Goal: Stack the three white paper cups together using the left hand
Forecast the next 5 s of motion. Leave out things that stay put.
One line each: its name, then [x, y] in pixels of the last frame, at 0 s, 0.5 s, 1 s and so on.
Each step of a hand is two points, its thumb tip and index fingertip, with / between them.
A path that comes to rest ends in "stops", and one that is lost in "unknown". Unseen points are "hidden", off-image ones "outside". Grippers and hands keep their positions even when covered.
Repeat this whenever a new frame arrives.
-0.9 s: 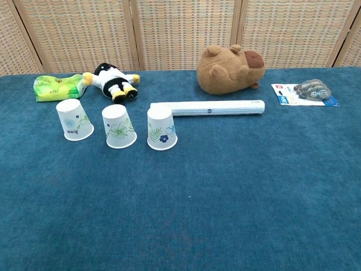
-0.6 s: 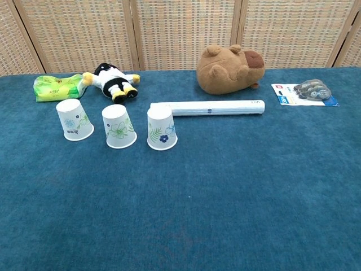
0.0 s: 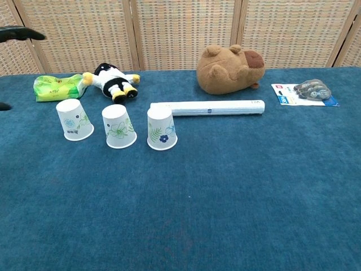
white paper cup with fern and dark blue flower: [161, 128] [161, 128] [161, 128] [160, 124] [157, 101] [108, 72] [106, 83] [104, 92] [112, 106] [117, 118] [118, 123]
five-fingered robot hand: [10, 107]/[45, 38] [111, 119]/[146, 71] [139, 130]/[165, 99] [150, 127]/[167, 103] [146, 105]/[161, 79] [96, 75]/[110, 49] [93, 86]/[108, 61] [92, 92]/[108, 67] [97, 96]/[120, 62] [74, 90]/[102, 48] [48, 100]/[73, 57]

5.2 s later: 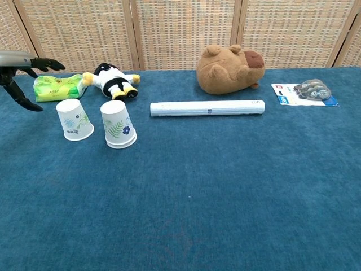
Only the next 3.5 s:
white paper cup with pale flowers and text: [74, 120] [74, 120] [77, 117] [71, 81] [77, 75] [98, 88] [110, 107] [117, 119]
five-fingered robot hand: [42, 110]/[64, 68] [59, 123]/[78, 98] [72, 117]/[82, 98] [63, 80]/[72, 59] [67, 72]/[81, 51] [89, 86]/[103, 66] [95, 89]/[115, 51] outside

